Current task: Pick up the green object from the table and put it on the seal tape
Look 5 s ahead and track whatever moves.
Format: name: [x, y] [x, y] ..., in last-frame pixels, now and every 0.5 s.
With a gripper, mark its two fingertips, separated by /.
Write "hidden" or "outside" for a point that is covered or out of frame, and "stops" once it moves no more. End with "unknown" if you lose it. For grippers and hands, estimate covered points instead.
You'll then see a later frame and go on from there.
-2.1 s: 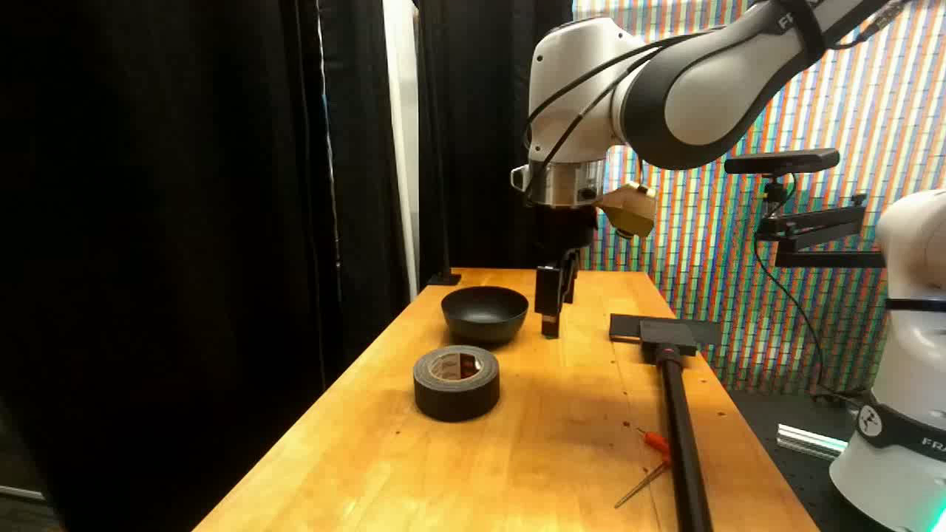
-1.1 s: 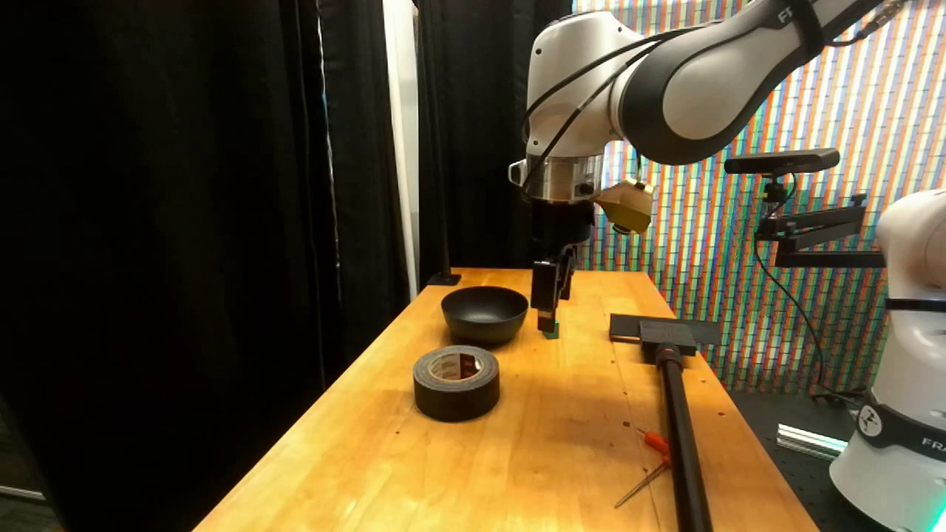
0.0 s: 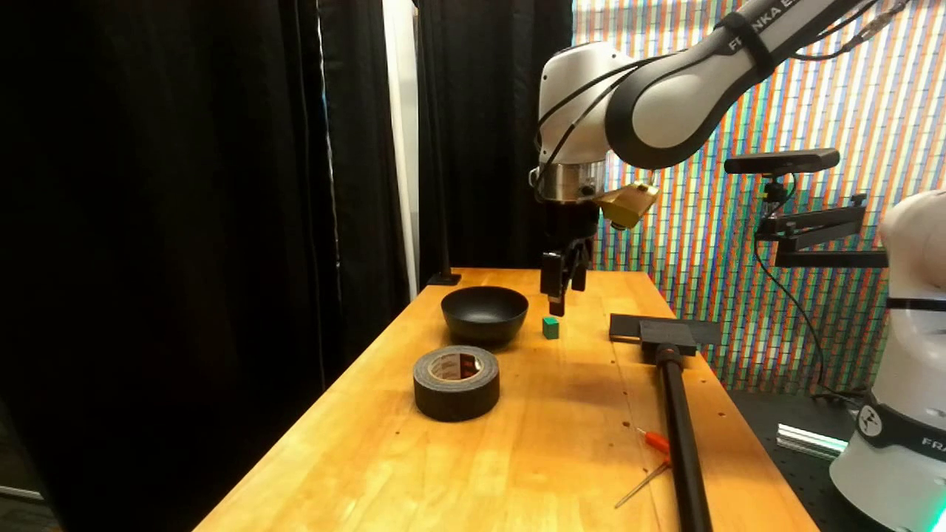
gripper: [576, 290]/[558, 314] [562, 288]/[544, 309] [536, 292]/[520, 311] [540, 291]/[523, 307] [544, 304]/[527, 320] [554, 314]/[535, 328] [563, 316]/[543, 330] [560, 314]/[542, 328] [556, 316]/[539, 330] [551, 325]/[539, 336] [547, 331]/[542, 336]

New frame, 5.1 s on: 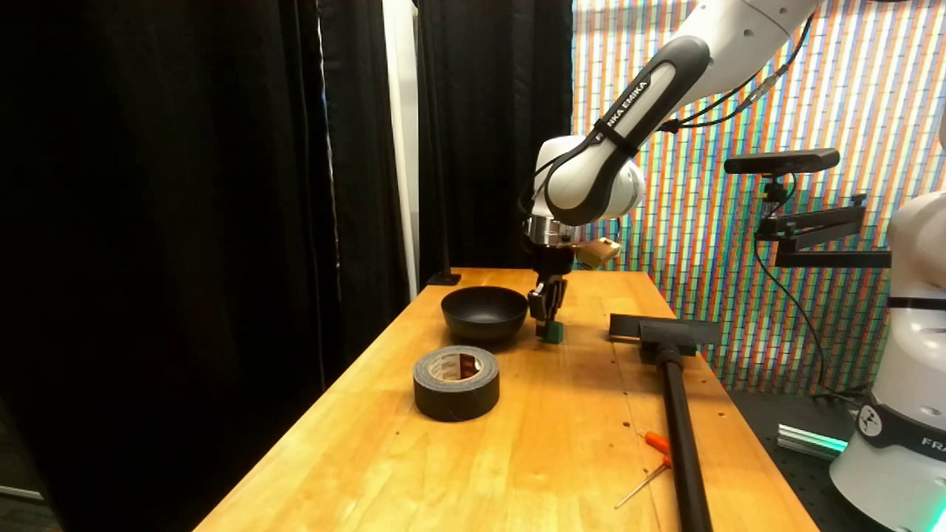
green cube: [553, 332] [552, 334] [525, 334] [493, 334] [479, 336] [468, 344] [465, 355] [462, 366] [458, 374] stops
gripper: [547, 331]/[542, 336] [546, 332]/[541, 337] [522, 333]/[519, 340] [481, 331]/[479, 340] [466, 335]/[465, 345] [454, 339]/[453, 350] [454, 352]/[453, 362] [446, 363]/[446, 374] [443, 369]/[443, 380] stops

